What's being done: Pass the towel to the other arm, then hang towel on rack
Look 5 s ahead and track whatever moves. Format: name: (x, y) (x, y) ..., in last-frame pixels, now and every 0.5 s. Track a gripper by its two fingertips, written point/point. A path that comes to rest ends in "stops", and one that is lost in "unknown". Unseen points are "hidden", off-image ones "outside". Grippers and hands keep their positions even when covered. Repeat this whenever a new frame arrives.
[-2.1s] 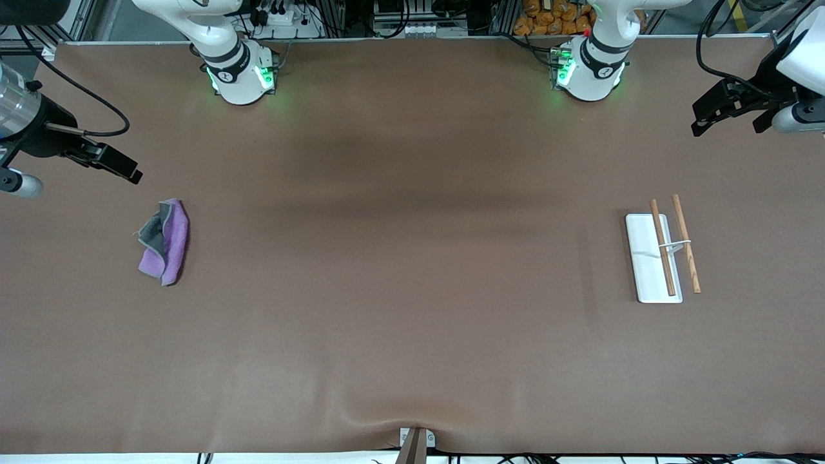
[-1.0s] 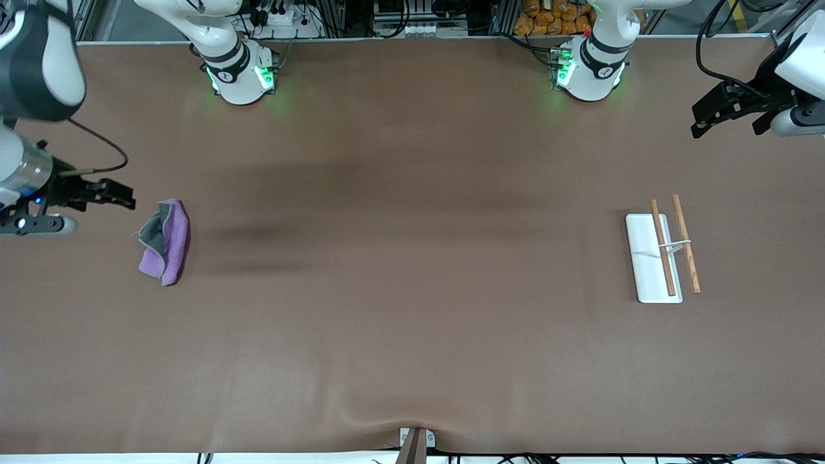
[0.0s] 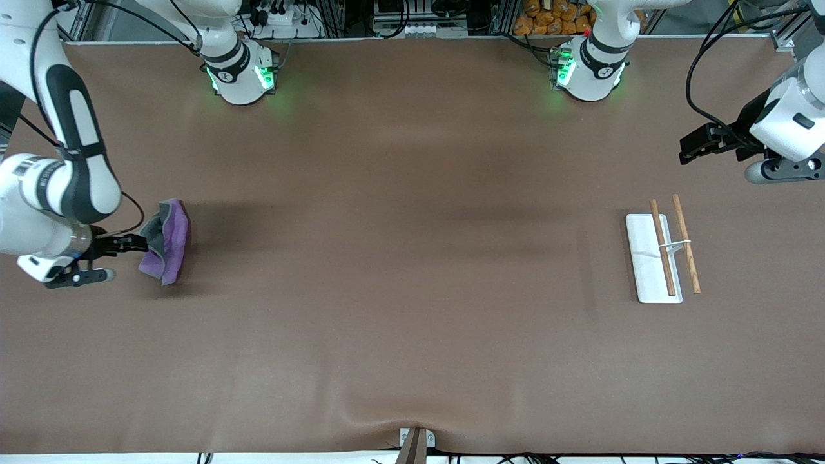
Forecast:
purple and grey towel: (165, 241) (165, 241) (166, 242) (177, 244) (225, 229) (293, 230) (360, 242) (401, 245) (435, 247) (450, 255) (456, 255)
robot's left gripper: (683, 161)/(735, 157) (678, 170)/(729, 167) (665, 197)/(715, 195) (655, 208)/(704, 207) (641, 215)/(689, 215) (602, 217)/(649, 215) (543, 222)/(586, 212) (499, 243)/(536, 227) (455, 243)/(486, 220) (450, 237)/(467, 219) (452, 236)/(463, 223)
robot's right gripper: (114, 252)/(144, 247) (141, 244)/(158, 240) (149, 243)/(149, 243) (140, 223)/(141, 223) (193, 210)/(194, 210) (269, 209)/(269, 209) (348, 216)/(348, 216) (390, 218)/(390, 218) (433, 218)/(433, 218) (452, 219)/(452, 220) (455, 220)/(455, 220)

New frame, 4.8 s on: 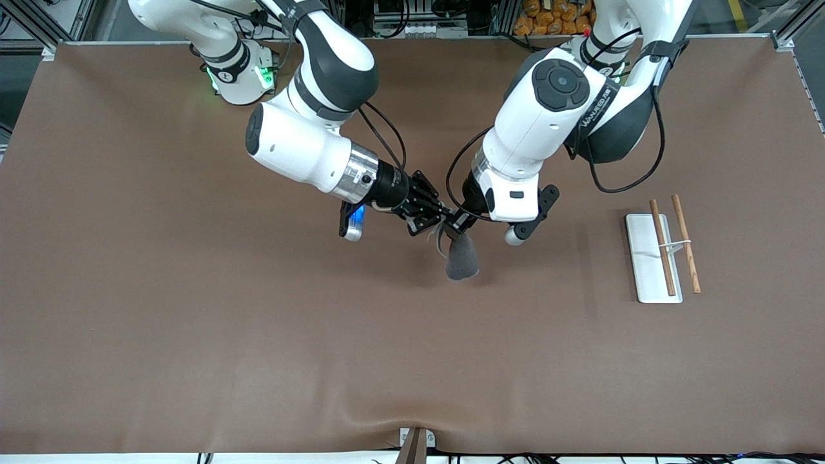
purple and grey towel: (459, 253) (452, 258) (449, 258) (454, 252) (479, 246) (553, 238) (617, 235) (644, 239) (661, 240) (673, 244) (679, 247)
robot's left gripper: (451, 236)/(464, 222) (452, 235)/(461, 224) (456, 230)/(457, 229) (463, 227)/(463, 227) (490, 225)/(491, 224) (567, 216)/(568, 216) (643, 221)/(644, 220) (674, 228)/(675, 227) (700, 228)/(701, 228) (724, 243)/(725, 243) (733, 256)/(734, 256)
robot's right gripper: (455, 219)/(455, 220) (455, 220)/(455, 220) (454, 219)/(454, 220) (448, 217)/(449, 222) (394, 199)/(405, 231) (283, 178)/(310, 210) (204, 180)/(244, 199) (143, 192)/(189, 200) (92, 185)/(137, 182) (74, 185)/(121, 182) (61, 177)/(111, 174)

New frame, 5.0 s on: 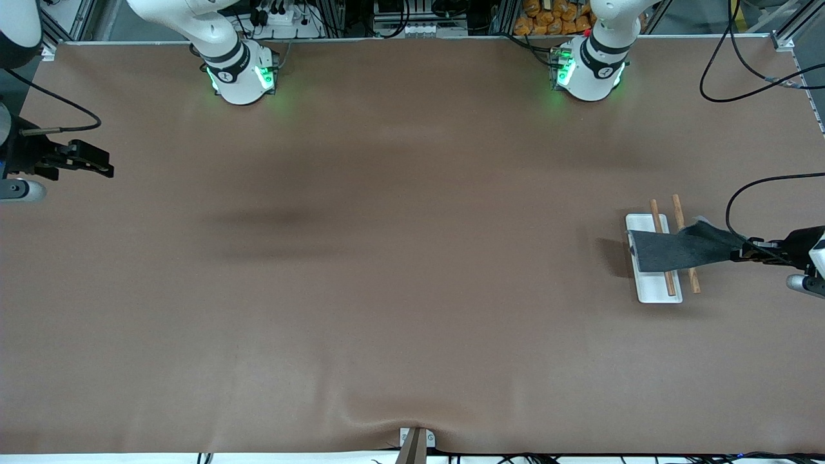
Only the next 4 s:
robot's left gripper: (733, 257)/(734, 257) (737, 254)/(757, 259) (735, 251)/(768, 255) (705, 210)/(747, 207) (686, 186)/(738, 185) (694, 178)/(749, 179) (702, 159)/(761, 157) (703, 149)/(761, 147) (690, 140)/(746, 135)
robot's right gripper: (60, 176)/(110, 173) (41, 174)/(92, 171) (30, 172)/(82, 170) (32, 173)/(84, 170) (24, 173)/(77, 171) (29, 172)/(79, 175) (40, 173)/(90, 175) stops

